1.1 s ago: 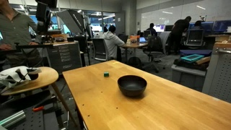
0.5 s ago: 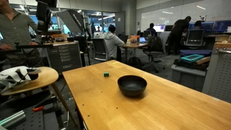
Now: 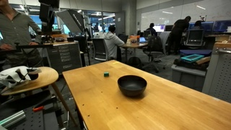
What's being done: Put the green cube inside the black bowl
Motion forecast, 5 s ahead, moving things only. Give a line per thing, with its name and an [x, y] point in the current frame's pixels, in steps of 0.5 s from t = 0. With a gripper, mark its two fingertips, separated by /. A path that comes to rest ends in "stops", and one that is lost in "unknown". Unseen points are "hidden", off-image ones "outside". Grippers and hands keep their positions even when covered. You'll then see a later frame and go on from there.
gripper: [45, 32]/[50, 32] [62, 38]/[68, 35] [77, 44]/[81, 41] [88, 50]/[89, 47] [95, 52]/[95, 50] [99, 58]/[98, 55] [102, 64]/[101, 60] [106, 68]/[104, 65] [108, 72]/[106, 68] [109, 73]/[107, 69] [108, 76]/[107, 73]

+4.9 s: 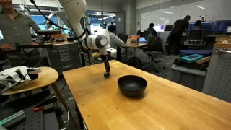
green cube: [106, 75] [107, 75] [110, 70] [115, 68] [121, 71] [127, 74] [131, 80] [132, 85] [132, 87] stops
gripper: [109, 75]/[108, 73] [108, 75]/[107, 74] [113, 71]/[112, 69] [115, 68]/[116, 66] [120, 70]/[122, 67] [126, 76]/[129, 73] [131, 83]/[134, 79] [130, 89]/[134, 86] [129, 90]/[137, 83] [123, 76]/[129, 69] [110, 57]/[112, 52]

